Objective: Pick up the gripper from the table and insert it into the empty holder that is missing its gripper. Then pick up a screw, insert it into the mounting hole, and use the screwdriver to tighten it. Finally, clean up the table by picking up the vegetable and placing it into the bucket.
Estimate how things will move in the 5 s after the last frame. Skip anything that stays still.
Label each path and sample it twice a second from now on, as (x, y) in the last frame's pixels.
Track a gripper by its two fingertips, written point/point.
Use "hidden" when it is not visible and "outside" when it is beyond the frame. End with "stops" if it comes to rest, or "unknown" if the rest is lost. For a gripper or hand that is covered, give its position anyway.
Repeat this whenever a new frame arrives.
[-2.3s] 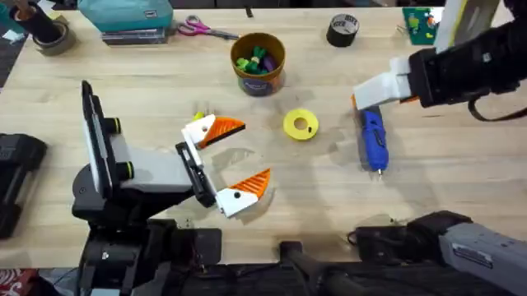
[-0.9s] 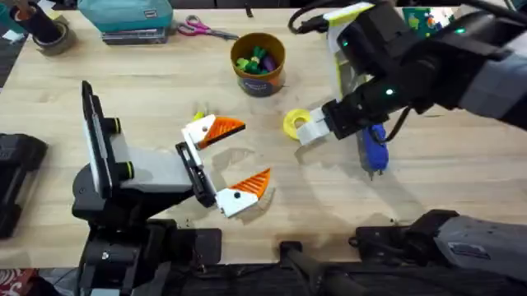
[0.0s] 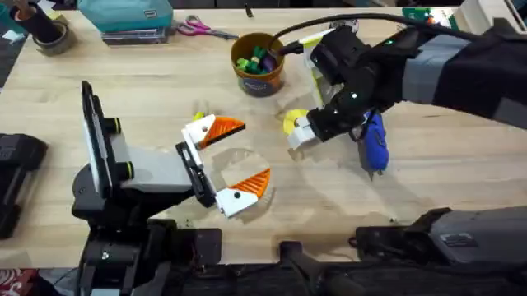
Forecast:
right gripper: (297, 145)/(329, 126) (297, 140)/(322, 124) (296, 138)/(319, 124) (300, 136)/(316, 125) (303, 133)/(313, 126) (305, 132)/(312, 127) (307, 130)/(311, 127) (307, 109)/(311, 106) (306, 87)/(310, 85) (306, 66)/(310, 64) (255, 81)/(259, 80)

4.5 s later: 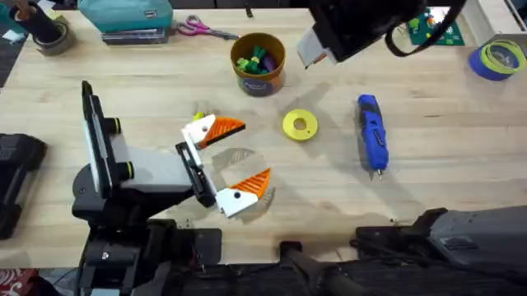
right gripper: (306, 66)/(310, 64) (255, 81)/(259, 80) (230, 97)/(234, 97) (227, 109)/(231, 109) (221, 113)/(226, 113) (208, 117)/(212, 117) (206, 121)/(210, 121) (205, 124)/(209, 124) (204, 126)/(208, 126) stops

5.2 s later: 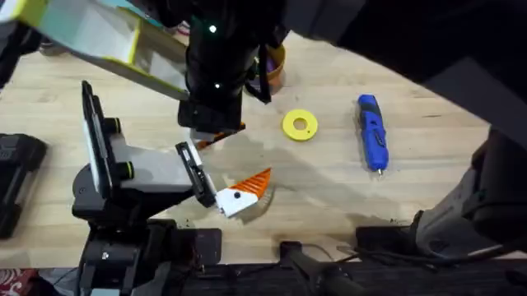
right gripper: (203, 128)/(207, 128) (203, 128)/(207, 128) (203, 129)/(207, 129) (203, 129)/(207, 129) (203, 130)/(207, 128) (203, 147)/(209, 121) (203, 144)/(218, 102) (223, 136)/(241, 92) (257, 139)/(273, 93) (290, 142)/(305, 94) (303, 144)/(317, 94)

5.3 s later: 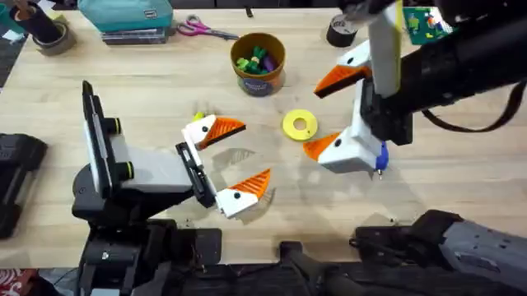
small black screw: (204, 129) (216, 150) stops
blue electric screwdriver: (373, 134) (373, 134) (373, 134) (373, 134) (373, 134) (373, 134) (373, 134) (373, 134) (373, 130) (383, 108) (385, 29)
left gripper: (245, 126)/(270, 169) (257, 144)/(258, 146) stops
right gripper: (303, 146)/(315, 94) (307, 141)/(320, 93) (339, 111)/(358, 89) (391, 84)/(425, 78) (361, 112)/(407, 111) (346, 124)/(387, 124) (344, 124)/(384, 122) (348, 126)/(384, 124) (361, 121)/(384, 120) (370, 95)/(392, 95) outside

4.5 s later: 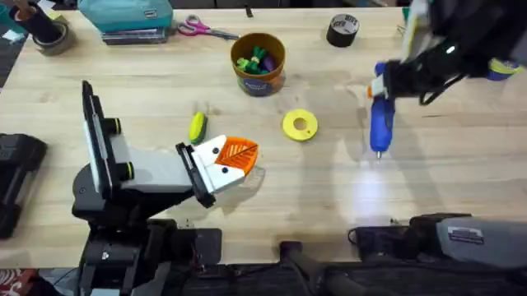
blue electric screwdriver: (383, 108) (385, 29) (318, 3) hidden hidden (205, 28) (200, 39) (201, 45) (202, 51) (199, 55) (195, 59)
right gripper: (370, 95)/(392, 95) outside outside outside outside outside outside (169, 8)/(179, 0) (171, 17)/(179, 0) (168, 28)/(178, 4) (169, 47)/(180, 13)

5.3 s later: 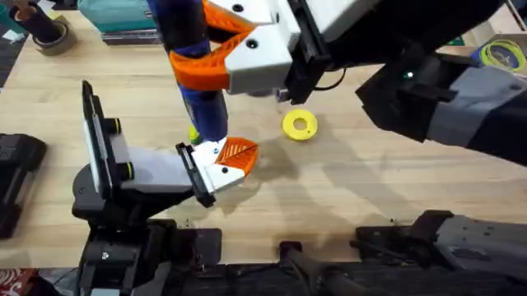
blue electric screwdriver: (193, 61) (189, 63) (188, 65) (188, 66) (188, 66) (187, 67) (186, 68) (184, 70) stops
right gripper: (170, 59)/(180, 19) (166, 64)/(176, 24) (166, 68)/(175, 29) (167, 70)/(175, 31) (168, 72)/(175, 33) (168, 73)/(175, 35) (166, 75)/(174, 36) (165, 77)/(172, 37) (163, 79)/(171, 39) stops

